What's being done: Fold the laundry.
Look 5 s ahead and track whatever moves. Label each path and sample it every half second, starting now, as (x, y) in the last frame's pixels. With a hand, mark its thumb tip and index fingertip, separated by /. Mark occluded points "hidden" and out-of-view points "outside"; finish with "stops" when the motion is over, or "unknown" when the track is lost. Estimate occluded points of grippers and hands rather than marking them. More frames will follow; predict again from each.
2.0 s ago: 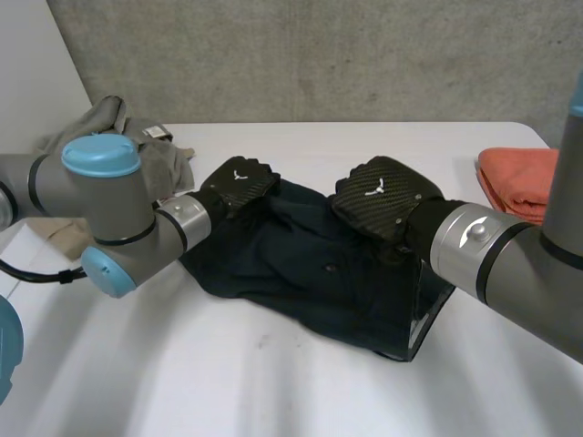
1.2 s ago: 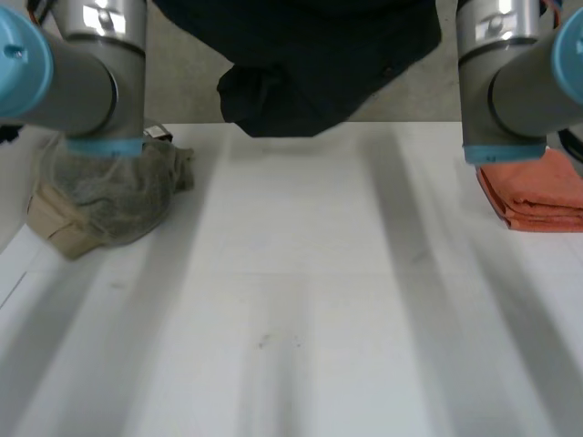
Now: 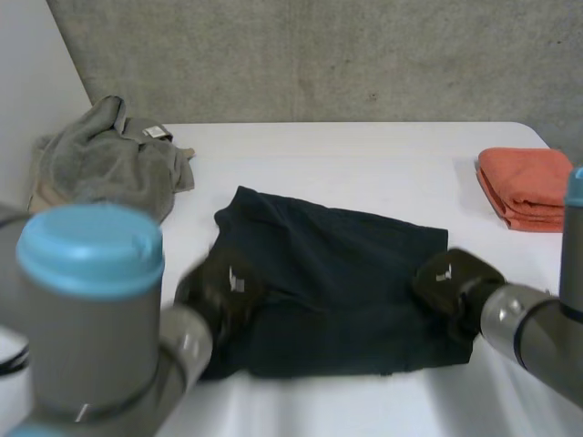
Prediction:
dark navy shorts: (323, 291) (348, 233) (346, 244) (395, 253) (373, 256) (364, 257) (352, 264) (351, 266) (407, 206) (463, 146) (519, 86)
left robot hand: (244, 314)/(264, 293) (290, 178)/(300, 150) (284, 159)/(299, 101) (256, 177)/(283, 90) (240, 185)/(267, 85) (344, 168)/(379, 90) (308, 273)/(321, 223) (314, 198)/(340, 122) (320, 194)/(358, 107) (326, 189)/(376, 93) (332, 184)/(394, 78)
right robot hand: (442, 314)/(415, 288) (426, 211)/(413, 185) (446, 244)/(422, 214) (522, 239)/(497, 204) (352, 275)/(321, 240) (449, 223)/(435, 137) (403, 277)/(379, 210) (409, 260)/(374, 184) (462, 205)/(433, 141) (516, 151)/(492, 98) (569, 96)/(551, 55)

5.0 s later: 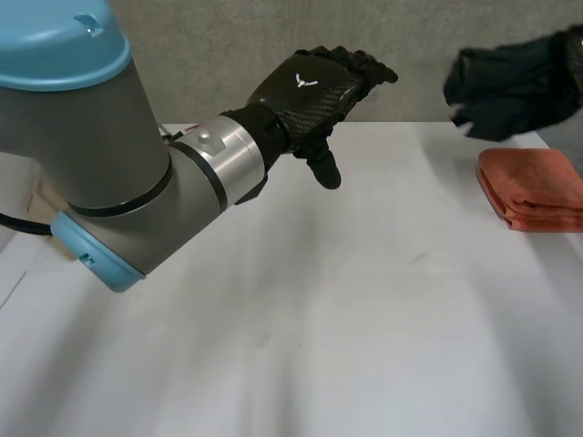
dark navy shorts: (519, 86) (525, 117) (530, 147) (534, 166) stops
gray towel: (115, 171) (115, 171) (115, 171) (115, 170) (147, 170) (287, 200) (323, 273) (323, 273) (319, 189) (344, 214) (322, 253)
left robot hand: (332, 184)/(394, 78) (276, 145)/(311, 50) (220, 106)/(228, 22) (164, 116)/(162, 52) (144, 175)/(160, 137) (252, 166)/(276, 110) (266, 256)/(298, 180) (263, 295)/(290, 241) (241, 164)/(266, 114) (270, 223)/(293, 178) (228, 231)/(249, 154)
right robot hand: (569, 96)/(551, 55) (545, 96)/(525, 35) (521, 97)/(499, 16) (481, 161)/(448, 75) (435, 278)/(388, 206) (455, 250)/(418, 170) (446, 280)/(410, 201) (419, 339)/(392, 259) (428, 196)/(410, 159) (396, 114)/(375, 84) (426, 224)/(396, 149)

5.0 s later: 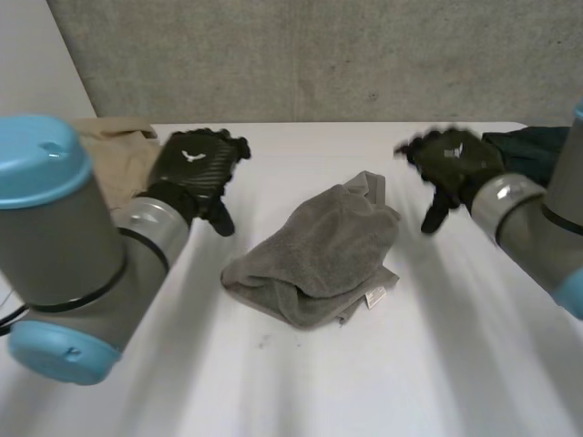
gray towel: (321, 255) (320, 255) (323, 252) (411, 192) (319, 218) (312, 98) (289, 169) (273, 235) (266, 237) (275, 222) (297, 188)
left robot hand: (227, 231)/(247, 153) (218, 265)/(239, 190) (195, 272)/(212, 199) (273, 279)/(274, 228) (173, 137)/(187, 111) (158, 40)/(169, 29) (188, 172)/(202, 143) (175, 289)/(195, 232) (136, 308)/(148, 262) (121, 252)/(126, 228) (76, 137)/(80, 114)
right robot hand: (427, 229)/(397, 151) (392, 290)/(365, 246) (390, 202)/(368, 173) (449, 41)/(427, 15) (514, 142)/(496, 119) (491, 40)/(480, 32) (448, 159)/(434, 143) (444, 243)/(431, 219) (457, 237)/(445, 216) (491, 204)/(479, 181) (570, 122)/(561, 96)

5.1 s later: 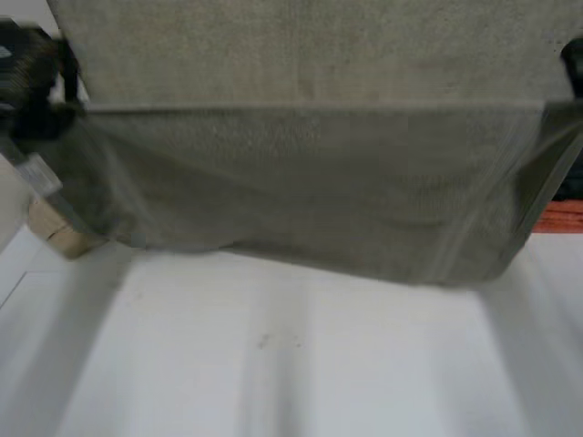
gray towel: (301, 182) (319, 109) (319, 126) (332, 273) (337, 249) (335, 232) (335, 232) (345, 235) (392, 248) (333, 258) (333, 258)
left robot hand: (68, 118)/(73, 96) (118, 25)/(126, 9) (169, 127)/(179, 91) (169, 326)/(194, 302) (186, 242)/(211, 207) (214, 184)/(231, 141) (213, 211)/(237, 134) (209, 226)/(231, 146) (183, 208)/(204, 117) (197, 219)/(220, 129) (223, 219)/(251, 126)
right robot hand: (581, 109)/(574, 82) (569, 7)/(560, 0) (496, 123)/(482, 102) (563, 310)/(537, 287) (526, 230)/(504, 198) (482, 193)/(466, 148) (504, 246)/(484, 201) (499, 240)/(484, 218) (474, 178)/(451, 148) (321, 271)/(268, 218) (433, 271)/(400, 228)

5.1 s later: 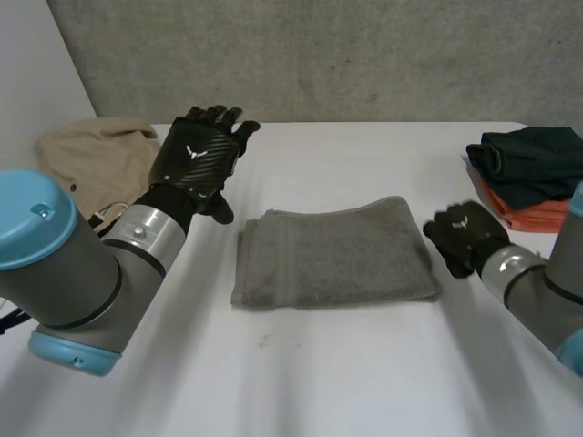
gray towel: (333, 258) (333, 258) (351, 260) (345, 264) (331, 269) (322, 271) (318, 271) (337, 245) (435, 125) (489, 93) (514, 118)
left robot hand: (228, 218)/(257, 126) (229, 216)/(256, 116) (233, 217)/(257, 117) (256, 245)/(273, 154) (284, 278)/(292, 200) (305, 267)/(321, 190) (317, 211)/(363, 123) (326, 233)/(385, 149) (307, 193)/(361, 101) (287, 157)/(327, 64) (268, 123)/(287, 35)
right robot hand: (455, 271)/(426, 229) (432, 290)/(407, 244) (449, 258)/(432, 224) (423, 261)/(404, 217) (385, 278)/(361, 217) (360, 298)/(328, 226) (353, 318)/(311, 246) (361, 283)/(325, 221) (451, 139)/(428, 99) outside outside

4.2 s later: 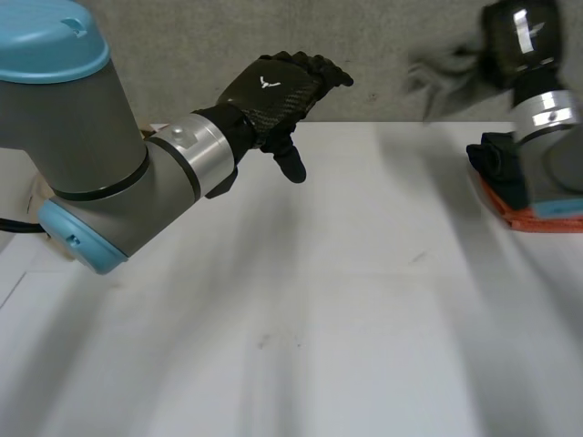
gray towel: (474, 77) (499, 103) (524, 128) (544, 148) stops
tan shorts: (100, 182) (100, 182) (100, 182) (100, 182) (103, 175) (207, 191) (254, 223) (270, 244) (292, 217) (332, 230) (369, 264)
left robot hand: (299, 178)/(351, 82) (279, 144)/(311, 53) (260, 110)/(271, 23) (163, 97)/(168, 9) (102, 175)/(109, 131) (239, 182)/(254, 148) (202, 207)/(227, 158) (150, 257)/(174, 215) (179, 206)/(196, 176) (365, 274)/(379, 230) (382, 286)/(388, 233)
right robot hand: (487, 82)/(469, 50) outside outside (443, 137)/(404, 47) (419, 256)/(373, 181) (452, 250)/(416, 172) (393, 293)/(354, 210) (312, 330)/(277, 269) (413, 224)/(390, 189) (457, 166)/(442, 137) (494, 176)/(472, 107)

